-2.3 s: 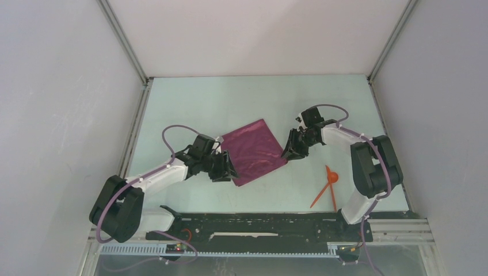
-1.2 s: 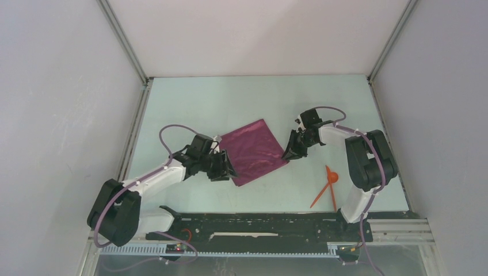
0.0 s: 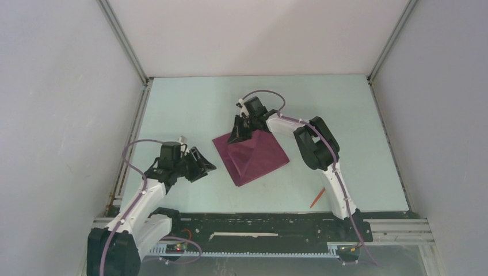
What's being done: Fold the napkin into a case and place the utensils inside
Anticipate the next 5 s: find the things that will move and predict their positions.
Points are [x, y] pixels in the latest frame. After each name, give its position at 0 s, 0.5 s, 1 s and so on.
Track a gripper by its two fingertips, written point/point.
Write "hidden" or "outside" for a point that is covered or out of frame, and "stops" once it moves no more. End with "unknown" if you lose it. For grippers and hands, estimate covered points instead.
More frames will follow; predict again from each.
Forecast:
robot's left gripper: [207, 173]/[214, 167] [204, 175]/[212, 168] [204, 175]/[212, 168] [204, 175]/[213, 168] [219, 144]/[222, 141] [224, 135]/[224, 135] [218, 140]/[219, 139] [218, 140]/[219, 139] [216, 138]/[221, 131] [219, 139]/[227, 131] [221, 144]/[227, 137]
robot's right gripper: [228, 143]/[228, 143] [223, 139]/[223, 139] [219, 139]/[219, 139] [215, 138]/[219, 139] [234, 123]/[243, 127] [241, 118]/[249, 124] [243, 118]/[251, 124] [249, 114]/[255, 122] [260, 109]/[270, 116] [228, 159]/[237, 162] [224, 164]/[232, 168]

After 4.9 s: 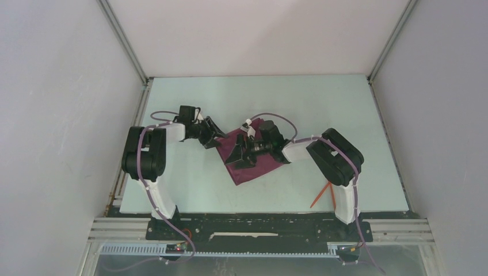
robot's left gripper: [221, 144]/[227, 137] [221, 144]/[226, 137] [219, 143]/[226, 135] [203, 121]/[211, 112] [188, 132]/[197, 123] [185, 131]/[193, 122] [185, 132]/[193, 123] [185, 131]/[193, 122] [194, 140]/[200, 130] [209, 150]/[212, 138] [211, 149]/[214, 137]
robot's right gripper: [225, 163]/[233, 168] [224, 176]/[232, 180] [227, 177]/[236, 180] [230, 176]/[238, 171] [233, 181]/[239, 175] [232, 184]/[239, 178] [234, 181]/[239, 177] [237, 179]/[238, 178] [238, 177]/[238, 177] stops

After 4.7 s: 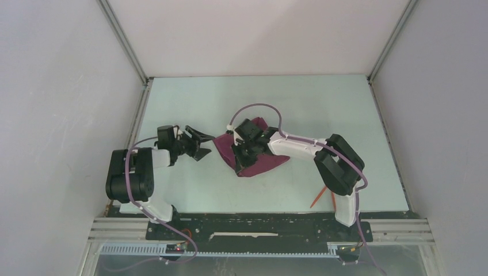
maroon cloth napkin: [252, 148] [251, 150] [251, 150] [251, 149] [252, 149] [250, 150] [222, 154] [185, 160] [211, 158] [215, 156] [216, 156]
robot's left gripper: [211, 150]/[214, 138] [210, 150]/[214, 139] [217, 156]/[221, 146] [218, 154]/[221, 145] [218, 150]/[220, 145] [219, 144]/[219, 144] [187, 132]/[187, 132] [205, 125]/[205, 125] [238, 126]/[244, 123] [222, 144]/[238, 144] [223, 167]/[236, 169]
robot's right gripper: [236, 172]/[236, 172] [238, 177]/[238, 177] [238, 173]/[238, 173] [238, 172]/[238, 172] [238, 171]/[238, 171] [238, 172]/[238, 172] [200, 177]/[200, 177] [218, 170]/[218, 170] [244, 173]/[245, 174] [251, 172]/[258, 173] [249, 172]/[254, 172]

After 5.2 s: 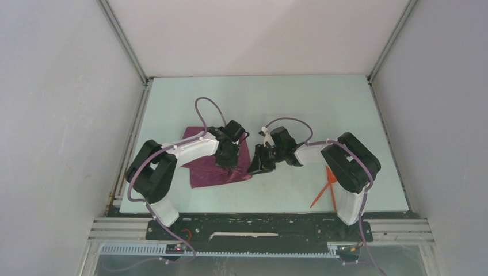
robot's left gripper: [225, 168]/[233, 169] [226, 170]/[232, 171] [230, 173]/[230, 173] [246, 174]/[246, 174] [250, 176]/[250, 176] [251, 177]/[252, 177] [235, 156]/[244, 156] [208, 141]/[209, 141] [197, 138]/[198, 136] [195, 136]/[200, 131] [194, 137]/[199, 131]
robot's right gripper: [247, 173]/[251, 173] [248, 174]/[251, 174] [249, 175]/[249, 175] [249, 176]/[249, 176] [251, 177]/[252, 178] [255, 177]/[257, 177] [249, 175]/[256, 177] [245, 172]/[253, 173] [228, 135]/[238, 137] [226, 132]/[235, 137] [226, 128]/[235, 133]

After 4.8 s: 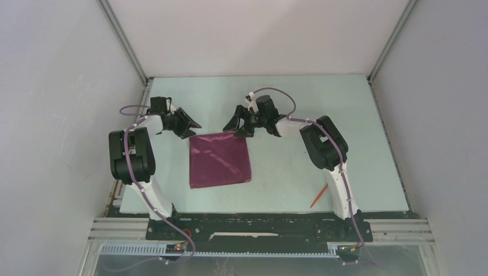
maroon cloth napkin: [220, 160] [220, 160] [220, 160] [220, 160] [220, 159] [225, 161] [243, 161] [251, 159] stops
robot's left gripper: [195, 133]/[200, 127] [189, 140]/[195, 133] [190, 134]/[198, 127] [198, 146]/[208, 140] [198, 147]/[208, 141] [199, 142]/[208, 137] [203, 143]/[212, 139] [204, 147]/[213, 143] [185, 152]/[193, 144] stops
robot's right gripper: [225, 130]/[234, 134] [229, 131]/[240, 137] [245, 156]/[259, 159] [245, 175]/[253, 177] [246, 178]/[249, 179] [258, 175]/[258, 175] [280, 171]/[280, 171] [286, 139]/[303, 131] [245, 193]/[254, 179] [249, 195]/[256, 185] [250, 194]/[256, 185]

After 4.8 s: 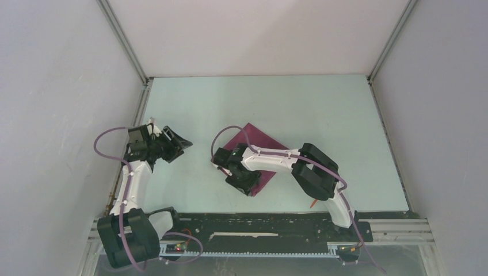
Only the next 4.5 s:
maroon cloth napkin: [252, 159] [252, 158] [252, 158] [252, 155] [254, 153] [256, 151] [257, 149] stops
robot's left gripper: [183, 151]/[191, 143] [184, 151]/[191, 143] [190, 159]/[198, 149] [208, 169]/[213, 156] [214, 162]/[217, 156] [220, 147]/[220, 147] [232, 135]/[232, 135] [238, 132]/[238, 132] stops
robot's right gripper: [251, 194]/[257, 185] [251, 193]/[255, 187] [254, 189]/[254, 189] [253, 183]/[253, 183] [256, 178]/[256, 178] [260, 174]/[260, 174] [268, 168]/[268, 168] [270, 167]/[270, 167] [272, 167]/[272, 167] [274, 166]/[274, 166]

